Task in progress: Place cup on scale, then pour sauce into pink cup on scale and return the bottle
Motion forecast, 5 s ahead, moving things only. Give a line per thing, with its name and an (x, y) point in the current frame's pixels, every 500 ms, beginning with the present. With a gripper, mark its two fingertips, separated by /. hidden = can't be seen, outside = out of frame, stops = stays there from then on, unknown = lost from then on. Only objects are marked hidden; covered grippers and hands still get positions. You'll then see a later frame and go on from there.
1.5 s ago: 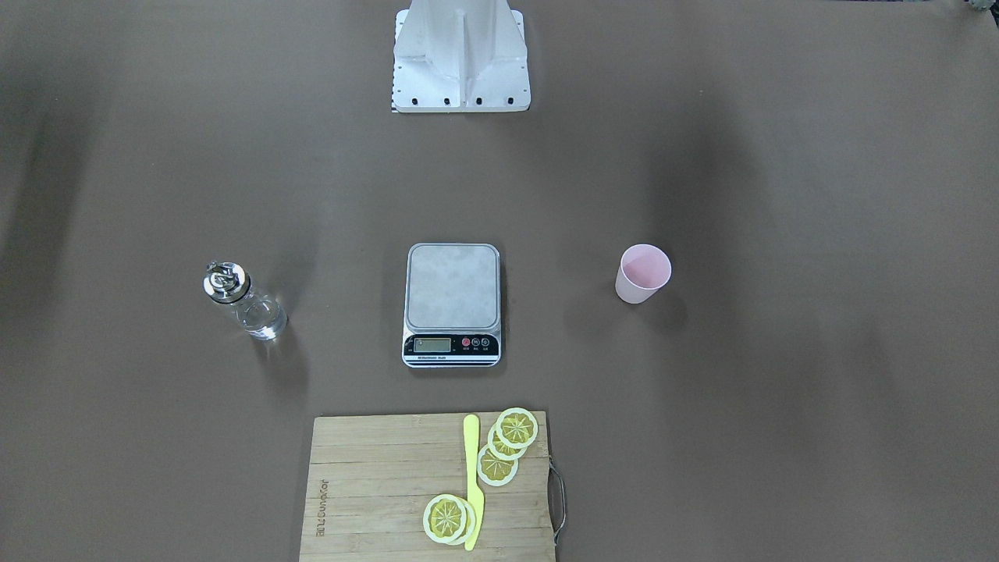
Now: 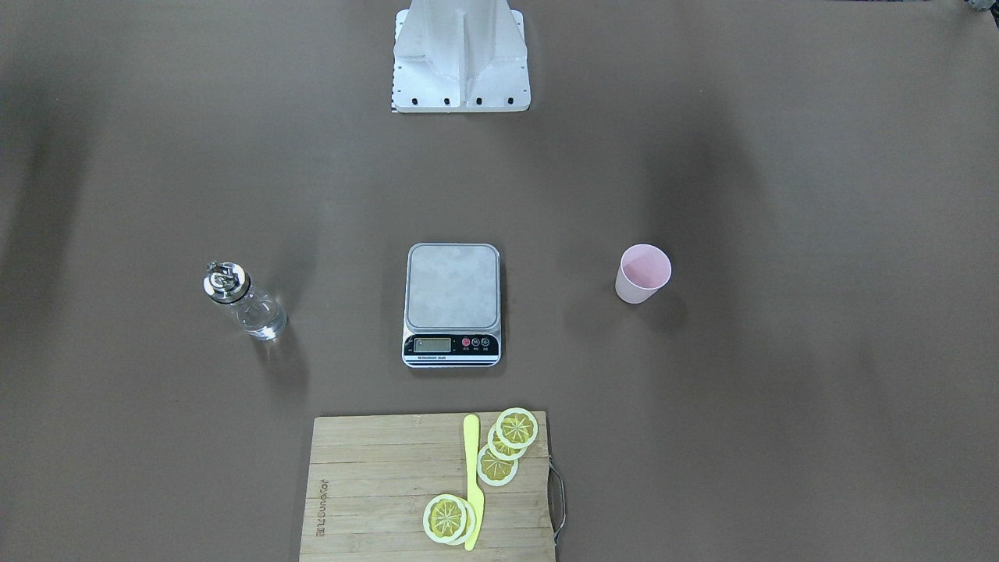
right gripper: outside outside outside outside outside (849, 236)/(908, 254) (787, 249)/(838, 263) (713, 265)/(752, 273) (665, 274)/(695, 278) (663, 271)/(682, 275) (660, 268)/(669, 271)

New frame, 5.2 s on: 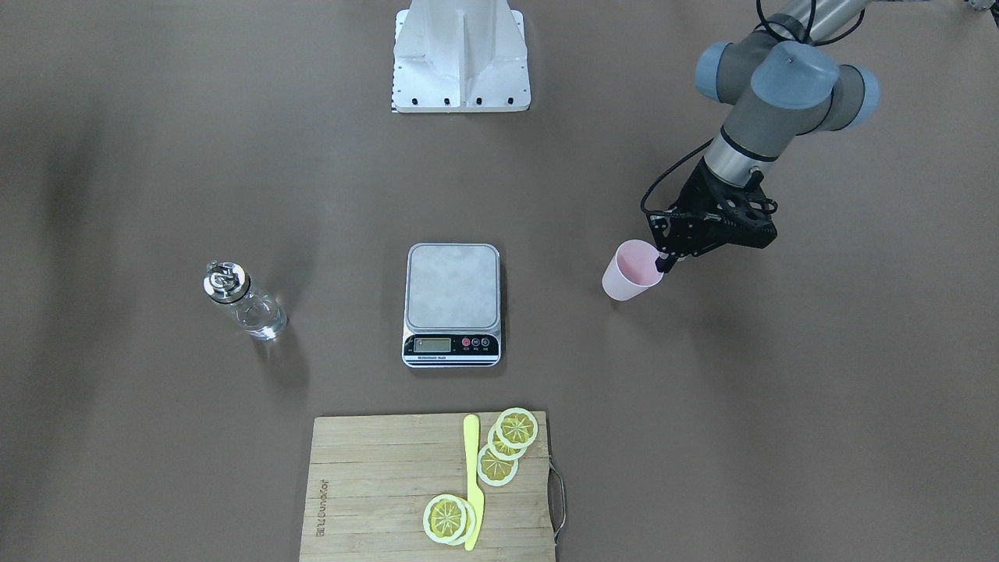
pink cup: (631, 270) (579, 272) (533, 268) (489, 260) (471, 263) (466, 269) stops
right gripper: (659, 267)/(665, 270) (606, 268)/(612, 271) (559, 264)/(565, 266) (514, 256)/(521, 258) (496, 260)/(502, 261) (488, 264)/(497, 266) (482, 265)/(499, 266) (477, 265)/(501, 267) (478, 260)/(516, 263) (491, 245)/(551, 251) (574, 251)/(650, 263)

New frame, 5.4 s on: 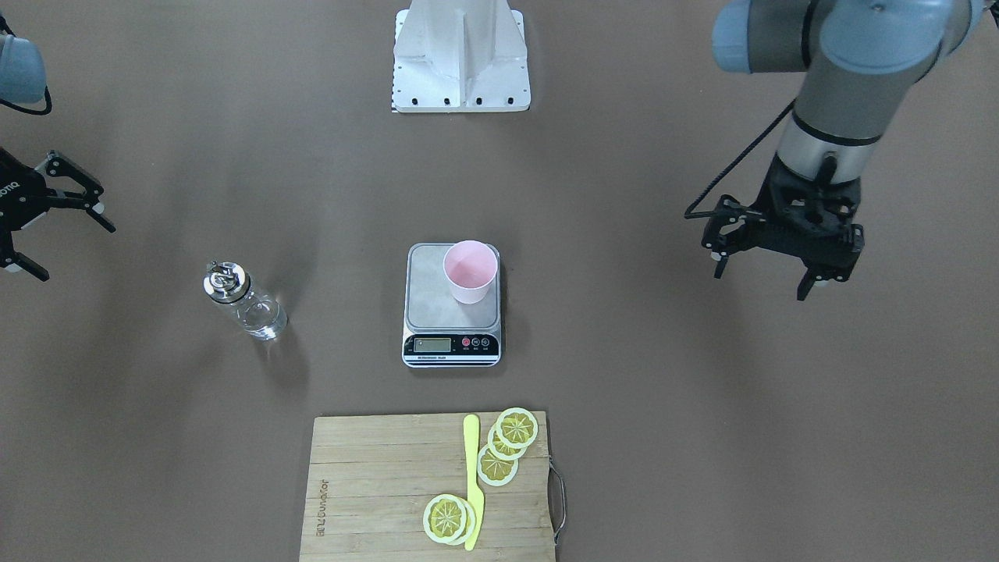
left gripper: (112, 229)/(47, 278) (139, 245)/(85, 296) (165, 260)/(122, 313) (185, 275)/(151, 329) (188, 285)/(156, 340) (203, 288)/(175, 346) (230, 280)/(207, 343) (236, 276)/(212, 336) (247, 274)/(220, 332) (260, 273)/(230, 330) (270, 274)/(239, 329)

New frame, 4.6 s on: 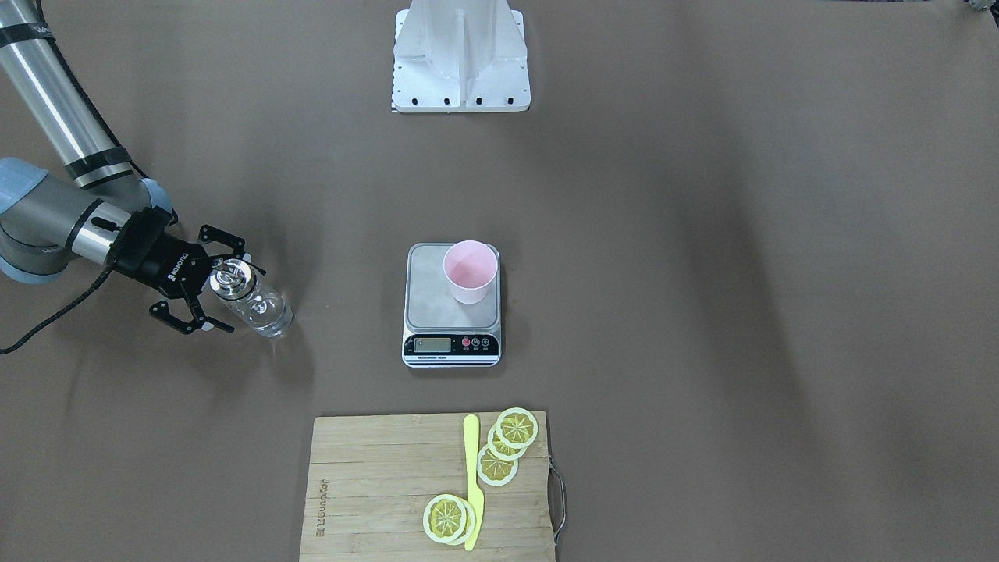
glass bottle with metal spout: (251, 298) (251, 298) (252, 298) (255, 293) (257, 289) (258, 285) (252, 286) (224, 298) (220, 303) (252, 295) (285, 288)
left gripper: (264, 273)/(233, 329) (272, 274)/(241, 329) (280, 275)/(249, 329) (283, 279)/(258, 323) (286, 276)/(262, 319) (287, 272)/(264, 315) (282, 272)/(258, 316) (257, 284)/(231, 329) (254, 290)/(225, 335) (287, 286)/(255, 329) (319, 281)/(285, 324)

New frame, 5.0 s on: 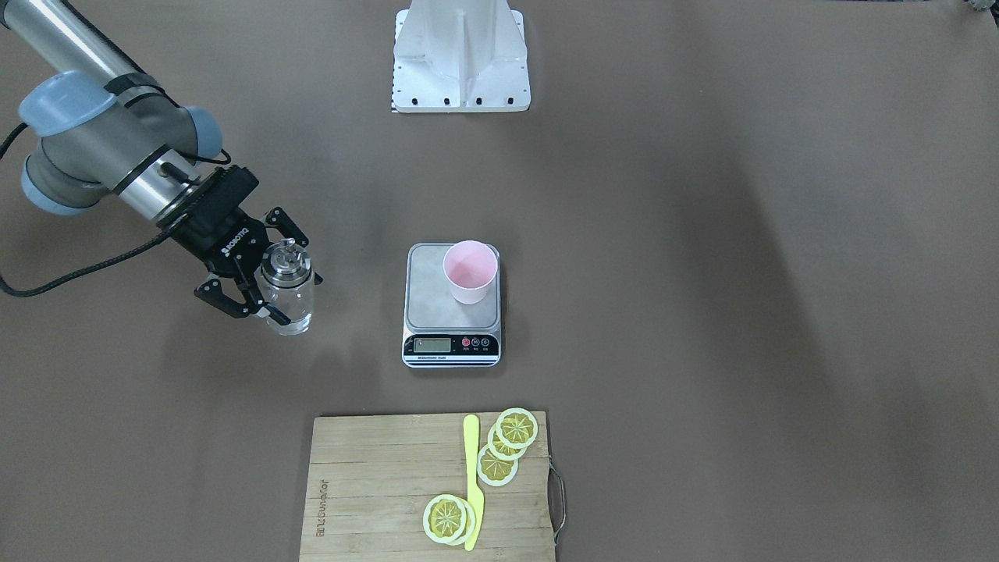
glass bottle with metal spout: (287, 287) (313, 251) (331, 228) (336, 226) (342, 225) (353, 235) (367, 251) (373, 257) (369, 252) (368, 247) (369, 243)
left gripper: (322, 281)/(287, 323) (337, 249)/(306, 284) (345, 228)/(319, 258) (340, 225)/(322, 255) (336, 221)/(324, 252) (342, 229)/(333, 261) (355, 242)/(347, 275) (360, 248)/(352, 281) (356, 244)/(347, 277) (355, 239)/(346, 272) (356, 235)/(348, 267)

